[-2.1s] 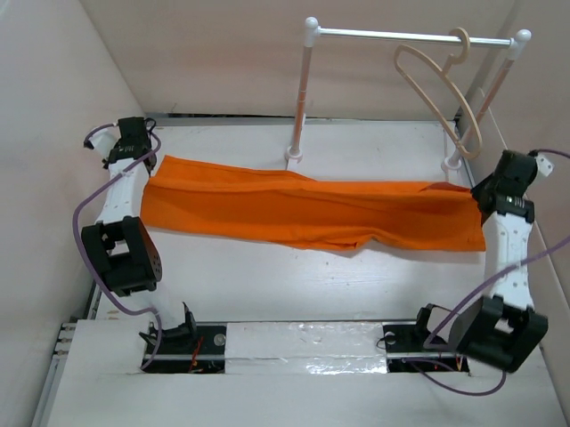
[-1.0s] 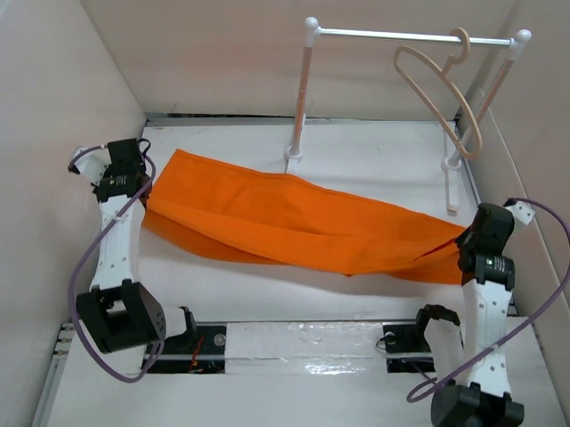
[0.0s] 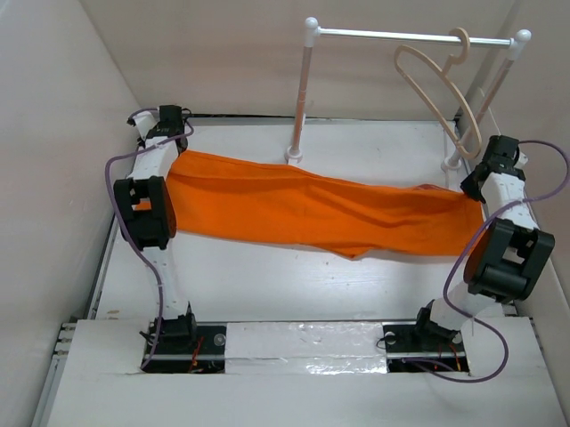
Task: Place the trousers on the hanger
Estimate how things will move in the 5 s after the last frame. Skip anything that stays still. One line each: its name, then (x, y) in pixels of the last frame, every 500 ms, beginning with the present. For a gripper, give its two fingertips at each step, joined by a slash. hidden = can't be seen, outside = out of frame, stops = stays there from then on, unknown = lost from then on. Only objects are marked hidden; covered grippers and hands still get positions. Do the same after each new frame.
orange trousers: (313, 209) (312, 210) (312, 210) (312, 210) (309, 210) (296, 215) (276, 224) (272, 223) (266, 224) (245, 223) (233, 217)
robot's left gripper: (154, 163)/(156, 162) (147, 168)/(163, 156) (138, 204)/(152, 189) (161, 230)/(178, 212) (169, 211)/(178, 205) (141, 237)/(143, 235) (153, 212)/(163, 201) (224, 177)/(226, 176) (229, 177)/(231, 176) (240, 212)/(242, 211) (246, 245)/(248, 244)
robot's right gripper: (470, 193)/(471, 194) (464, 164)/(481, 179) (436, 189)/(436, 189) (403, 217)/(409, 219) (395, 217)/(403, 219) (380, 220)/(393, 222) (396, 219)/(413, 228) (438, 246)/(450, 263) (435, 241)/(435, 241) (337, 225)/(337, 225) (376, 144)/(376, 144)

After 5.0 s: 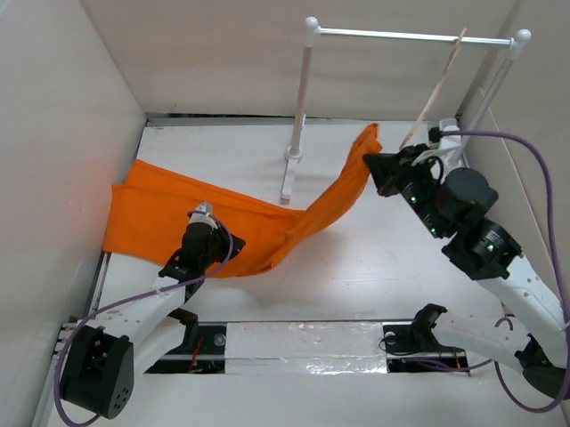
orange trousers: (232, 217) (260, 220) (286, 230) (274, 232) (249, 246) (248, 246) (248, 245) (250, 243) stops
robot's left gripper: (243, 242)/(244, 241) (293, 258)/(295, 258) (313, 249)/(316, 249) (208, 171)/(216, 167) (162, 171)/(173, 165) (213, 196)/(225, 191) (228, 237)/(239, 229) (208, 243)/(216, 233) (230, 212)/(232, 211) (282, 207)/(285, 207) (290, 212)/(298, 214)
robot's right gripper: (367, 152)/(367, 152) (396, 126)/(396, 126) (374, 129)/(374, 129) (287, 149)/(287, 149) (165, 234)/(187, 215) (259, 221)/(259, 221) (320, 258)/(342, 253) (333, 227)/(338, 227) (343, 185)/(343, 185) (436, 87)/(468, 96) (444, 120)/(446, 120)

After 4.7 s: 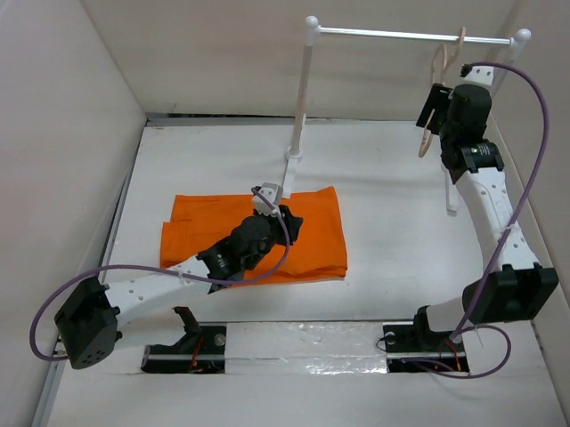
orange trousers: (254, 240) (254, 240) (254, 240) (254, 240) (254, 240) (254, 240) (254, 240) (254, 240) (254, 240) (262, 240) (297, 241)
beige hanger: (439, 94) (447, 87) (437, 105) (393, 167) (366, 203) (362, 205) (363, 209) (350, 228) (342, 243) (333, 238) (321, 237)
robot's left gripper: (293, 215)/(300, 216) (290, 213)/(299, 215) (291, 215)/(309, 218) (325, 189)/(345, 195) (359, 184)/(381, 188) (359, 180)/(379, 181) (357, 180)/(360, 179) (345, 212)/(348, 211) (320, 224)/(323, 223) (314, 220)/(317, 219) (299, 217)/(302, 216)
robot's right gripper: (430, 108)/(456, 115) (444, 120)/(445, 121) (447, 126)/(448, 126) (389, 208)/(390, 208) (371, 230)/(372, 230) (372, 229)/(372, 229) (363, 234)/(370, 233) (367, 236)/(369, 235) (342, 246)/(352, 243) (338, 243)/(338, 243) (385, 223)/(385, 223)

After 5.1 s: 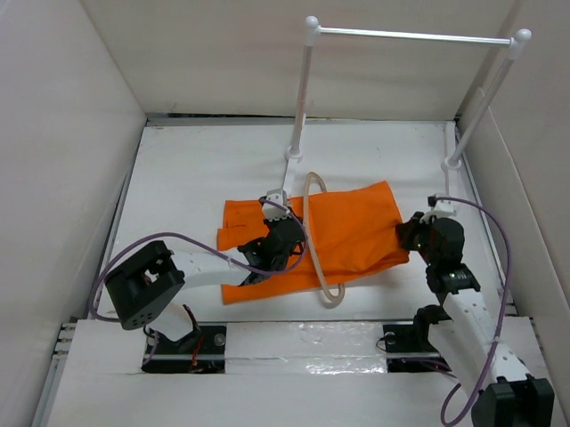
orange trousers: (312, 241) (316, 246) (316, 246) (314, 241) (313, 231) (315, 218) (349, 197) (381, 168) (389, 143) (392, 138) (388, 143)
beige hanger: (318, 238) (311, 241) (311, 235) (317, 223) (322, 207) (329, 188) (359, 159) (393, 124) (408, 96) stops
robot's left gripper: (297, 218)/(300, 217) (294, 218)/(297, 218) (306, 210)/(310, 210) (310, 196)/(314, 196) (314, 190)/(318, 189) (334, 155)/(353, 155) (329, 131)/(362, 131) (278, 184)/(300, 184) (277, 216)/(297, 218) (274, 217)/(295, 221) (263, 214)/(286, 216)
robot's right gripper: (399, 225)/(399, 225) (408, 229)/(408, 229) (385, 221)/(404, 221) (313, 255)/(327, 248) (299, 244)/(305, 242) (309, 224)/(312, 224) (343, 187)/(344, 188) (378, 133)/(379, 135) (398, 104)/(398, 107) (397, 99)/(397, 102) (404, 93)/(412, 102)

